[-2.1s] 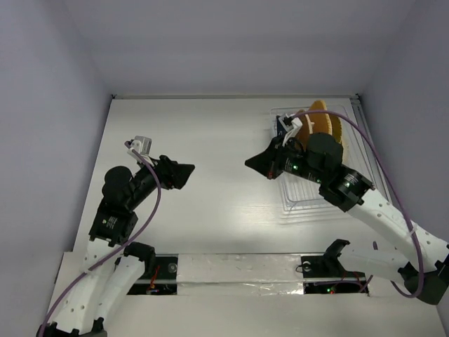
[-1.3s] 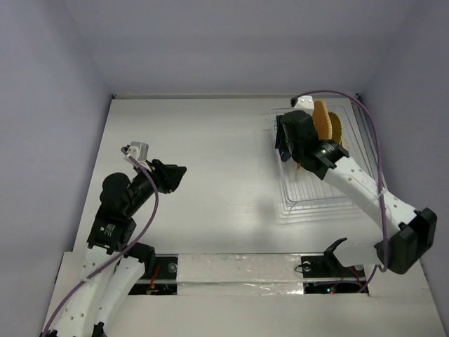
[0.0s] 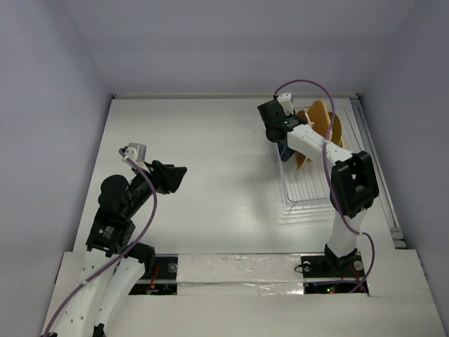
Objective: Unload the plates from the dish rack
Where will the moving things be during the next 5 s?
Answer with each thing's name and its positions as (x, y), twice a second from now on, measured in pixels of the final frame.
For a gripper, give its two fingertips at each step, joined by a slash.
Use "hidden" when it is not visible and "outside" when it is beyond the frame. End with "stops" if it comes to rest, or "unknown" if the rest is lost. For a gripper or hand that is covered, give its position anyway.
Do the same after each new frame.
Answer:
dark blue leaf-shaped plate: (284, 138) (285, 136) (285, 131) (285, 125) (210, 144) (183, 160) (164, 164) (159, 169) stops
left gripper: (187, 168)/(185, 171) (187, 168)/(186, 171) (187, 168)/(186, 171) (187, 168)/(186, 171) (181, 166)/(180, 169) (179, 166)/(177, 168) (179, 166)/(177, 168) (179, 166)/(177, 168) (176, 165)/(175, 168) stops
right gripper: (278, 137)/(287, 137) (280, 135)/(284, 135) (280, 131)/(284, 132) (281, 128)/(284, 128) (223, 138)/(224, 142) (196, 156)/(197, 159) (177, 159)/(180, 165) (178, 153)/(183, 162) (229, 146)/(233, 148) (295, 142)/(302, 145) (294, 139)/(305, 139)

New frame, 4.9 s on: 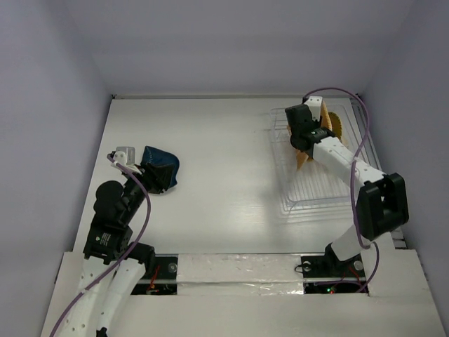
triangular wicker plate: (300, 137) (300, 137) (300, 130) (275, 115) (210, 149) (215, 168) stops
right gripper: (293, 139)/(305, 140) (297, 137)/(301, 137) (296, 132)/(300, 132) (282, 131)/(284, 134) (225, 150)/(227, 153) (229, 170)/(231, 173) (233, 161)/(244, 170) (270, 139)/(272, 151) (314, 128)/(328, 133) (317, 128)/(329, 129) (323, 126)/(327, 127)

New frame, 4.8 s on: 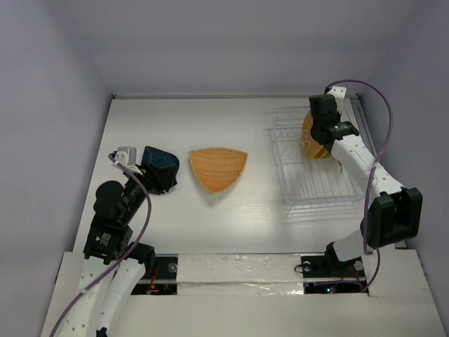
square wicker plate: (318, 129) (324, 127) (318, 124) (263, 133) (214, 150) (214, 158) (215, 164) (221, 166) stops
right gripper: (321, 127)/(326, 127) (326, 125)/(329, 127) (327, 124)/(328, 127) (282, 127)/(283, 130) (237, 138)/(238, 140) (236, 148)/(238, 150) (236, 152)/(240, 156) (237, 154)/(251, 165) (233, 155)/(246, 163) (244, 152)/(253, 157) (292, 138)/(302, 143)

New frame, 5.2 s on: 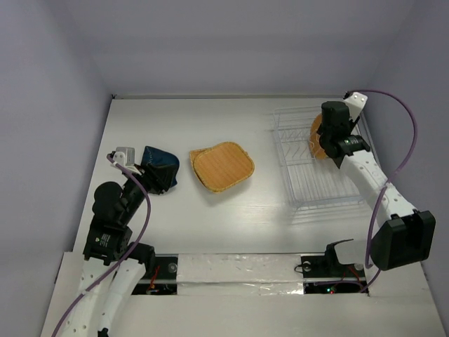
round orange wicker plate: (323, 136) (324, 135) (326, 133) (326, 131) (324, 114) (263, 124) (225, 141) (221, 154) (220, 159) stops
right gripper: (317, 131)/(328, 136) (322, 134)/(334, 135) (325, 132)/(331, 133) (322, 131)/(326, 131) (320, 129)/(322, 131) (271, 134)/(273, 137) (239, 144)/(243, 148) (234, 155)/(242, 160) (260, 148)/(267, 154) (321, 133)/(330, 138) (331, 135)/(340, 139)

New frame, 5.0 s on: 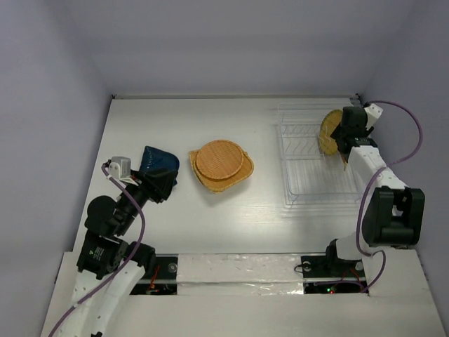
round green-rimmed bamboo plate: (334, 132) (334, 132) (335, 131) (334, 123) (333, 101) (229, 141) (218, 156) (219, 156) (222, 159) stops
right gripper: (331, 136)/(341, 139) (334, 133)/(340, 135) (334, 132)/(337, 133) (331, 127)/(335, 128) (329, 119)/(332, 122) (245, 141)/(247, 144) (231, 154)/(232, 157) (234, 155)/(236, 158) (246, 152)/(253, 158) (289, 140)/(293, 148) (326, 145)/(337, 146)

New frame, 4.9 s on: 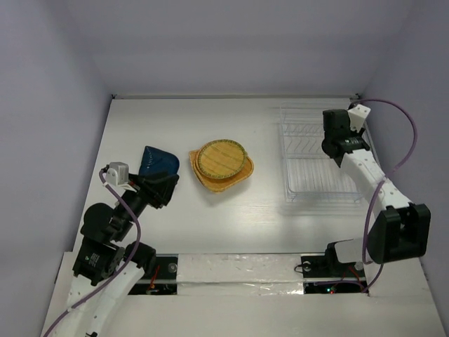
boat-shaped wicker plate: hidden (342, 141) (343, 141) (344, 140) (347, 136) (349, 133) (347, 133) (347, 119) (342, 99) (293, 99) (255, 126)
right gripper: (326, 144)/(336, 146) (329, 148)/(341, 146) (333, 149)/(344, 144) (334, 150)/(344, 145) (335, 145)/(344, 140) (336, 142)/(344, 137) (338, 142)/(344, 138) (340, 129)/(343, 128) (333, 115)/(336, 117) (297, 132)/(299, 135) (264, 151)/(266, 153)

